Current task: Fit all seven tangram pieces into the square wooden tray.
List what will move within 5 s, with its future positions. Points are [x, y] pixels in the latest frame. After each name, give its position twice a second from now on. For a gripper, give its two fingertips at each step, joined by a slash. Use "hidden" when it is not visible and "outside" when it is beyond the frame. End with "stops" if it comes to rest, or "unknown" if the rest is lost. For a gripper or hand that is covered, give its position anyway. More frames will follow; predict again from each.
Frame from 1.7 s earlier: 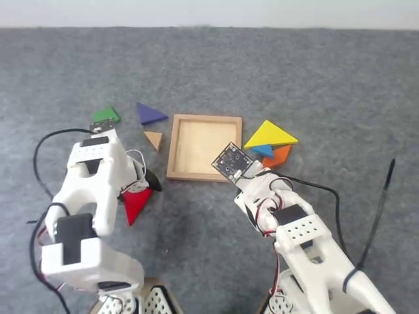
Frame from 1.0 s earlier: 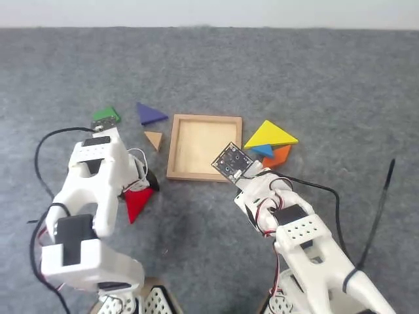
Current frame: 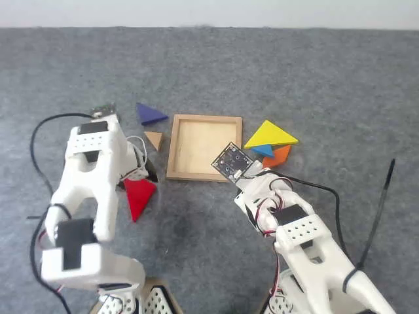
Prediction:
left gripper: [157, 182]/[121, 188] [159, 186]/[124, 193] [160, 188]/[125, 195] [166, 198]/[127, 201] [165, 197]/[127, 199] [160, 188]/[128, 192] [155, 190]/[131, 188] [150, 197]/[134, 185] [146, 204]/[138, 182] [148, 200]/[133, 176] [152, 187]/[126, 169]

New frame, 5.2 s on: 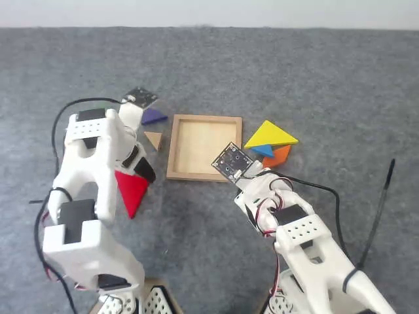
large red triangle: [131, 188] [131, 188] [131, 190] [131, 193] [122, 196] [108, 206] [105, 202] [105, 194] [104, 188] [103, 186] [101, 181]
left gripper: [153, 182]/[124, 166] [142, 182]/[125, 165] [144, 197]/[130, 171] [158, 194]/[127, 172] [138, 194]/[110, 180] [109, 213]/[88, 199] [104, 211]/[87, 195] [105, 204]/[92, 185] [108, 197]/[95, 176] [118, 197]/[95, 175] [117, 191]/[93, 171]

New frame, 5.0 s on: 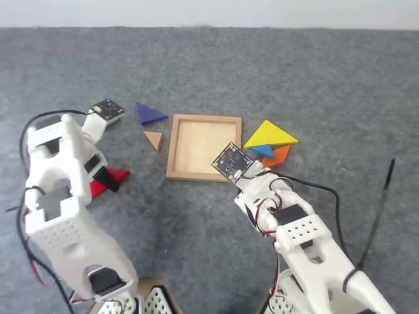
large red triangle: [101, 181] [104, 184] [106, 186] [107, 185] [145, 160] [182, 142] [196, 137] [204, 134] [200, 134] [195, 136] [188, 144]
left gripper: [117, 191]/[93, 171] [118, 194]/[95, 174] [118, 198]/[97, 177] [120, 192]/[96, 178] [158, 165]/[131, 154] [190, 154]/[173, 131] [207, 146]/[185, 127] [217, 138]/[189, 129] [214, 137]/[184, 130] [206, 140]/[182, 131] [184, 159]/[188, 130]
right gripper: [245, 190]/[238, 197] [245, 190]/[238, 197] [245, 190]/[238, 197] [245, 190]/[238, 197] [245, 190]/[238, 197] [265, 181]/[257, 186] [270, 179]/[262, 184] stops

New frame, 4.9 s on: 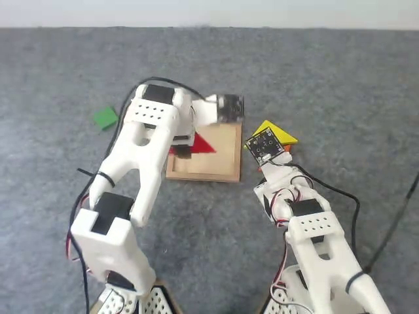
large red triangle: [188, 143] [187, 147] [193, 146] [197, 153] [197, 153] [197, 153] [199, 151] [201, 148] stops
left gripper: [185, 158]/[187, 128] [178, 162]/[192, 135] [183, 160]/[198, 133] [184, 162]/[196, 132] [198, 146]/[180, 137] [182, 154]/[172, 157] [179, 150]/[171, 155] [181, 136]/[174, 139] [173, 130]/[166, 132] [147, 146]/[138, 148] [140, 155]/[131, 157]
right gripper: [270, 179]/[262, 184] [270, 179]/[262, 184] [270, 179]/[262, 184] [270, 179]/[262, 184] [270, 179]/[262, 184] [270, 179]/[262, 184] [268, 179]/[260, 183] [267, 179]/[259, 183] [269, 172]/[261, 177] [245, 162]/[238, 167] [221, 154]/[215, 160]

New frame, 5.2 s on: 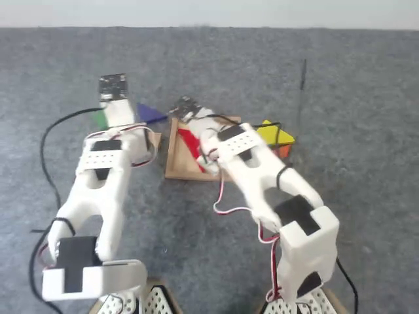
large red triangle: [198, 147] [196, 148] [194, 148] [189, 147] [188, 148] [187, 147] stops
left gripper: [137, 154]/[129, 156] [128, 155]/[120, 158] [128, 155]/[120, 158] [128, 155]/[120, 158] [128, 155]/[120, 158] [128, 155]/[120, 158] [128, 155]/[120, 158] [131, 155]/[123, 158] [136, 156]/[128, 158] [142, 157]/[134, 158] [132, 173]/[124, 172]
right gripper: [215, 152]/[209, 158] [196, 161]/[192, 168] [213, 145]/[208, 151] [211, 143]/[206, 150] [206, 151]/[201, 158] [208, 155]/[204, 162] [211, 154]/[207, 161] [215, 151]/[211, 158] [246, 142]/[240, 149] [277, 132]/[268, 139] [273, 126]/[268, 145]

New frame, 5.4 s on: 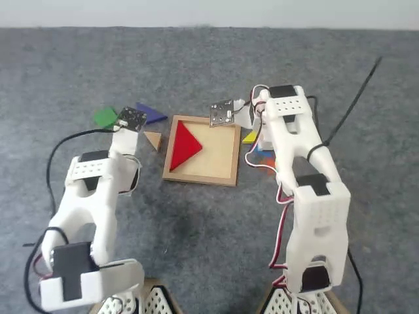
large yellow triangle: [268, 134] [269, 132] [270, 129] [271, 127] [274, 125] [282, 122] [287, 120] [283, 119] [283, 119] [281, 122] [279, 124]
small light blue triangle: [264, 152] [263, 154] [261, 157] stops
right gripper: [270, 122]/[268, 149] [272, 119]/[269, 145] [274, 116]/[269, 142] [275, 113]/[269, 138] [278, 113]/[271, 136] [286, 112]/[273, 131] [293, 110]/[276, 128] [293, 109]/[280, 132] [291, 109]/[279, 132] [288, 110]/[279, 134] [284, 112]/[279, 136]

